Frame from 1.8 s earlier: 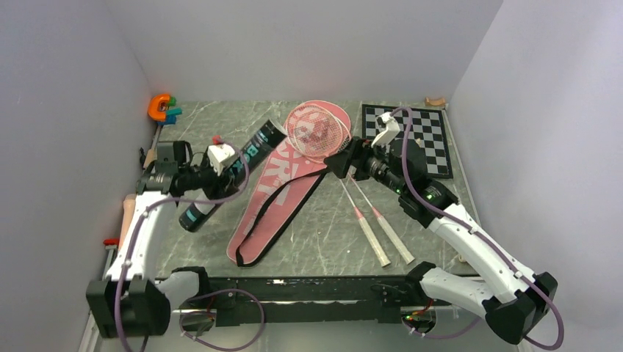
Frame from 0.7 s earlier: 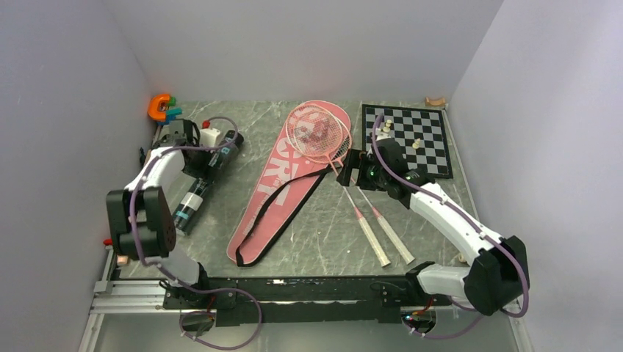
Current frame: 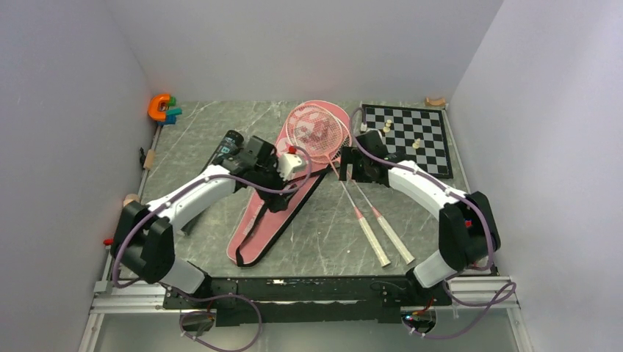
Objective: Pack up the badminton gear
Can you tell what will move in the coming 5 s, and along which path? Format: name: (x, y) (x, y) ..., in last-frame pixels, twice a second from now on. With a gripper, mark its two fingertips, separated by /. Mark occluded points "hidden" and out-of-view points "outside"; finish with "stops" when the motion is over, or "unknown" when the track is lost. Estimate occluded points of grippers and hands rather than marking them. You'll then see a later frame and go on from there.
pink badminton racket: (343, 184) (343, 184) (343, 184) (343, 184) (343, 184) (343, 184) (347, 183) (354, 181) stops
robot's left gripper: (273, 187)/(286, 208) (288, 184)/(301, 205) (292, 191)/(302, 207) (298, 196)/(300, 199) (297, 196)/(297, 196) (286, 180)/(286, 180) (277, 181)/(281, 186) (272, 176)/(276, 180) (256, 184)/(258, 186) (246, 182)/(251, 187) (249, 180)/(254, 186)
robot's right gripper: (342, 176)/(369, 178) (342, 179)/(368, 178) (342, 176)/(368, 177) (344, 177)/(369, 179) (342, 173)/(366, 176) (334, 182)/(359, 181) (342, 178)/(353, 177) (351, 175)/(355, 175) (351, 173)/(362, 173) (329, 160)/(350, 164) (300, 189)/(315, 195)

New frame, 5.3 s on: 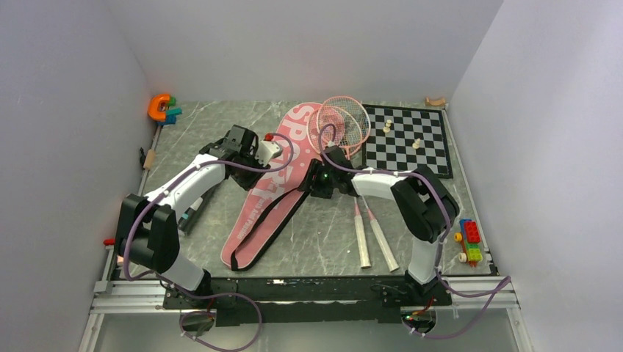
pink racket bag: (282, 183) (282, 183) (281, 182) (281, 182) (280, 182) (280, 183) (279, 182) (273, 184) (268, 186) (266, 184) (254, 177)
robot's left gripper: (249, 181)/(254, 187) (248, 186)/(253, 192) (247, 190)/(252, 196) (248, 195)/(251, 198) (249, 195)/(252, 199) (250, 197)/(253, 201) (245, 177)/(259, 196) (271, 185)/(282, 210) (268, 170)/(282, 193) (272, 178)/(278, 187) (259, 170)/(259, 170)
robot's right gripper: (299, 189)/(311, 194) (301, 185)/(309, 189) (299, 184)/(306, 188) (298, 183)/(305, 188) (298, 184)/(300, 185) (294, 180)/(298, 182) (294, 184)/(294, 184) (290, 179)/(290, 179) (283, 177)/(284, 177) (285, 176)/(286, 177) (290, 163)/(303, 171)

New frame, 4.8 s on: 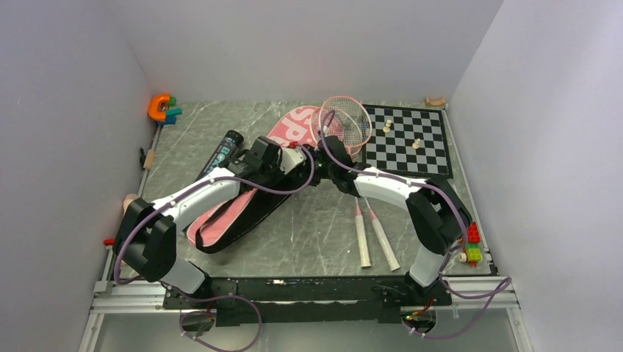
pink racket bag: (261, 179) (244, 173) (242, 178) (242, 183) (245, 182) (245, 182) (246, 183) (249, 185) (250, 189) (248, 194) (240, 184)
robot's left gripper: (269, 178)/(269, 178) (243, 158)/(243, 158) (231, 154)/(231, 154) (242, 165)/(242, 165) (245, 166)/(245, 166) (246, 166)/(246, 166) (248, 169)/(248, 169) (249, 175)/(249, 175) (257, 181)/(257, 181) (256, 184)/(256, 184) (239, 170)/(239, 170)
robot's right gripper: (283, 172)/(293, 177) (295, 159)/(309, 167) (303, 157)/(319, 167) (292, 154)/(305, 165) (300, 153)/(309, 160) (306, 158)/(308, 159) (308, 155)/(308, 156) (309, 133)/(309, 133) (305, 139)/(305, 139) (294, 134)/(307, 143) (310, 119)/(329, 130)

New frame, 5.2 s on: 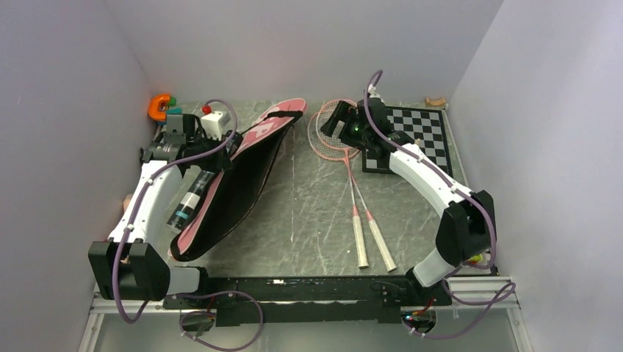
pink racket bag: (237, 179) (239, 176) (240, 176) (239, 179) (239, 180) (239, 181) (244, 178) (250, 177) (256, 175) (261, 176) (266, 179)
pink badminton racket: (351, 182) (351, 182) (351, 182) (348, 182) (340, 184) (336, 182) (335, 194) (337, 222) (336, 241) (323, 238) (309, 220)
robot's left gripper: (233, 165)/(233, 165) (231, 161)/(231, 161) (233, 163)/(233, 163) (233, 164)/(233, 164) (233, 166)/(233, 166) (233, 167)/(233, 167) (235, 168)/(235, 168) (249, 169)/(249, 169) (256, 165)/(256, 165) (262, 166)/(262, 166) (269, 174)/(269, 174)
robot's right gripper: (322, 129)/(344, 139) (342, 175)/(360, 180) (344, 185)/(356, 187) (336, 190)/(345, 191) (329, 178)/(342, 179) (335, 176)/(335, 176) (335, 168)/(335, 168) (334, 209)/(334, 209) (331, 231)/(331, 231) (311, 230)/(312, 230) (304, 209)/(304, 209)

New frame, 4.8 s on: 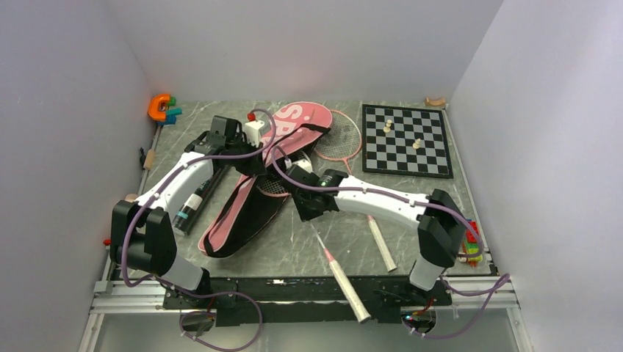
pink badminton racket: (313, 228) (303, 207) (295, 192) (289, 188) (288, 194) (288, 196) (288, 196) (290, 194) (293, 193) stops
robot's left gripper: (266, 172)/(266, 172) (273, 178)/(273, 178) (275, 180)/(275, 180) (276, 182)/(276, 182) (275, 183)/(275, 183) (275, 186)/(275, 186) (276, 190)/(276, 190) stops
robot's right gripper: (307, 216)/(307, 216) (299, 200)/(299, 200) (295, 179)/(295, 179) (287, 174)/(288, 175) (277, 176)/(289, 179) (304, 168)/(314, 173) (303, 184)/(312, 188) (299, 184)/(299, 184) (305, 177)/(305, 177) (305, 187)/(321, 193) (292, 227)/(309, 225)

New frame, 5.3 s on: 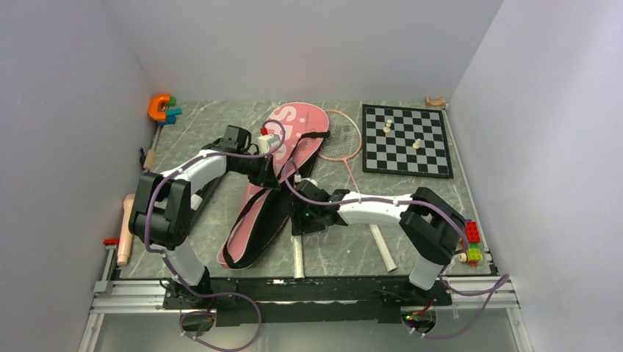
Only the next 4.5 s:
pink racket bag: (274, 183) (275, 183) (275, 183) (274, 183) (270, 183) (264, 184) stops
pink badminton racket: (295, 193) (294, 191) (290, 191) (290, 192) (288, 192) (284, 192) stops
pink badminton racket: (356, 188) (356, 188) (356, 188) (356, 188) (356, 188) (349, 188) (345, 180) (354, 191) (358, 229) (341, 249)
robot's left gripper: (280, 188)/(280, 188) (282, 188)/(282, 188) (282, 189)/(282, 189) (282, 192)/(282, 192) (272, 187)/(272, 187) (266, 188)/(266, 188) (265, 188)/(265, 188) (265, 186)/(265, 186) stops
robot's right gripper: (294, 232)/(306, 230) (292, 230)/(299, 228) (278, 223)/(290, 221) (309, 170)/(330, 173) (344, 182)/(363, 183) (348, 180)/(348, 180) (341, 167)/(342, 167) (353, 167)/(354, 167) (354, 211)/(355, 211) (330, 238)/(330, 238)

